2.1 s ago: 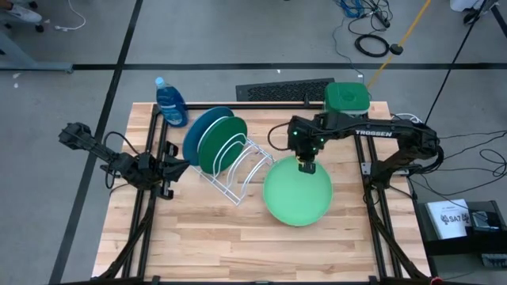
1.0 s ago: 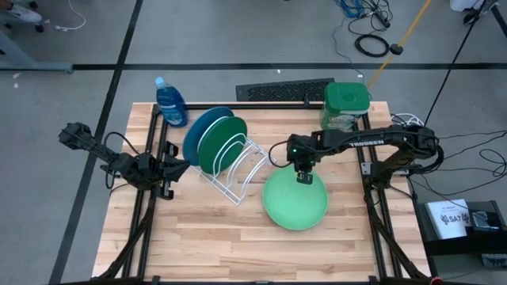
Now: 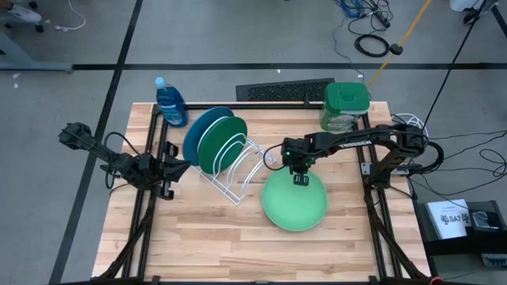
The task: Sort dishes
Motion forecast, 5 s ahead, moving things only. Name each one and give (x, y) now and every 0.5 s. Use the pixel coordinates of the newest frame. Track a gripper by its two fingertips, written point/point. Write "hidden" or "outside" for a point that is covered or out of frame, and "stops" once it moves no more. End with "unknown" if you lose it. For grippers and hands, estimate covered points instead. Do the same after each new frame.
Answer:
light green plate: (295, 199) (291, 197) (288, 196) (286, 195) (287, 196) (288, 197) (288, 197) (288, 197) (288, 197) (285, 196) (282, 196)
robot's right gripper: (295, 168)/(295, 168) (286, 163)/(286, 161) (285, 162)/(285, 160) (284, 168)/(284, 164) (284, 167)/(284, 164) (285, 171)/(285, 164) (277, 205)/(277, 198) (285, 232)/(285, 224) (285, 230)/(285, 224) (284, 228)/(284, 227) (288, 226)/(288, 226)

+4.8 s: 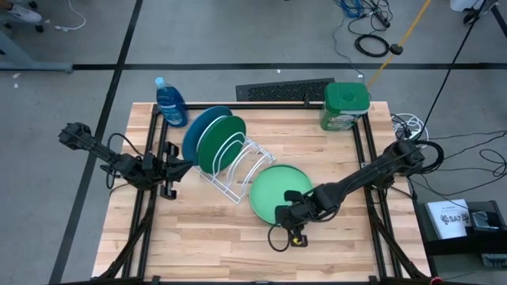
light green plate: (282, 196) (283, 196) (268, 185) (245, 177) (224, 165) (225, 146) (233, 146) (236, 146) (239, 146) (238, 157) (237, 158)
robot's left gripper: (191, 163)/(191, 165) (191, 163)/(191, 165) (193, 166)/(193, 167) (191, 170)/(190, 172) (188, 169)/(188, 171) (186, 171)/(185, 173) stops
robot's right gripper: (285, 227)/(285, 227) (294, 222)/(294, 222) (290, 217)/(290, 217) (273, 216)/(273, 216) (232, 204)/(232, 204) (227, 178)/(227, 178) (232, 163)/(232, 163) (227, 161)/(227, 161) (227, 161)/(227, 161) stops

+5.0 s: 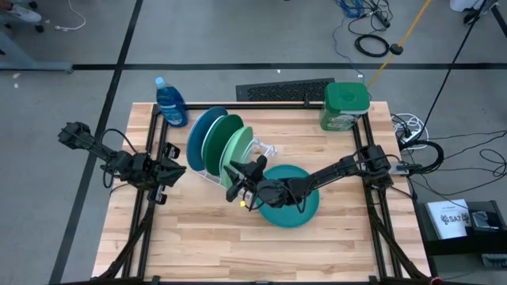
light green plate: (237, 158) (238, 157) (238, 156) (238, 156) (237, 156) (234, 157) (231, 157) (231, 157) (232, 155) (239, 153) (247, 152)
teal plate: (288, 196) (288, 196) (288, 196) (287, 196) (284, 196) (277, 197) (270, 174) (249, 155) (243, 155) (254, 154) (260, 155)
robot's right gripper: (225, 165)/(229, 160) (224, 162)/(230, 155) (241, 181)/(245, 169) (266, 224)/(268, 215) (265, 225)/(268, 217) (269, 223)/(269, 223) (278, 208)/(278, 208) (245, 188)/(245, 188) (237, 177)/(237, 177) (247, 176)/(247, 176) (244, 188)/(244, 188)

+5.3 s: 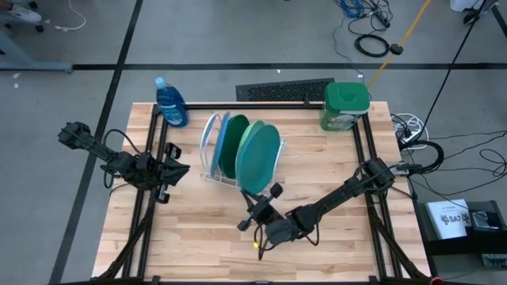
robot's right gripper: (242, 190)/(242, 190) (246, 187)/(247, 187) (243, 186)/(250, 181) (243, 184)/(253, 174) (248, 175)/(260, 166) (239, 170)/(249, 160) (233, 152)/(243, 142) (226, 142)/(234, 131) (223, 144)/(230, 132) (224, 138)/(231, 127) (226, 134)/(232, 123)

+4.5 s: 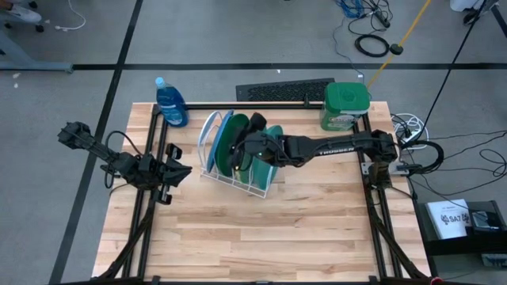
robot's left gripper: (189, 169)/(188, 171) (188, 169)/(188, 170) (188, 168)/(188, 170) (188, 168)/(188, 170) (192, 166)/(192, 168) (201, 169)/(201, 171) (203, 171)/(203, 173) (201, 170)/(201, 170) (198, 168)/(198, 168) (195, 169)/(195, 169) (194, 171)/(194, 171)
robot's right gripper: (224, 138)/(231, 127) (226, 134)/(232, 123) (218, 122)/(225, 112) (213, 135)/(219, 124) (217, 182)/(217, 168) (232, 189)/(231, 175) (272, 173)/(272, 168) (290, 169)/(290, 169) (299, 170)/(299, 170) (305, 167)/(305, 167) (305, 168)/(305, 168)

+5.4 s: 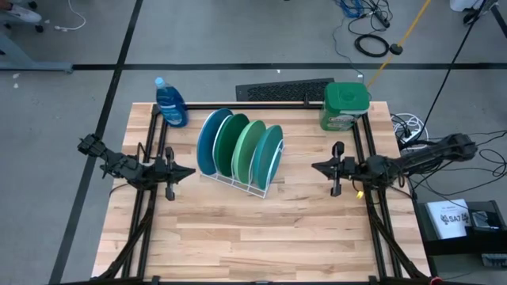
robot's right gripper: (311, 165)/(311, 165) (318, 163)/(318, 163) stops

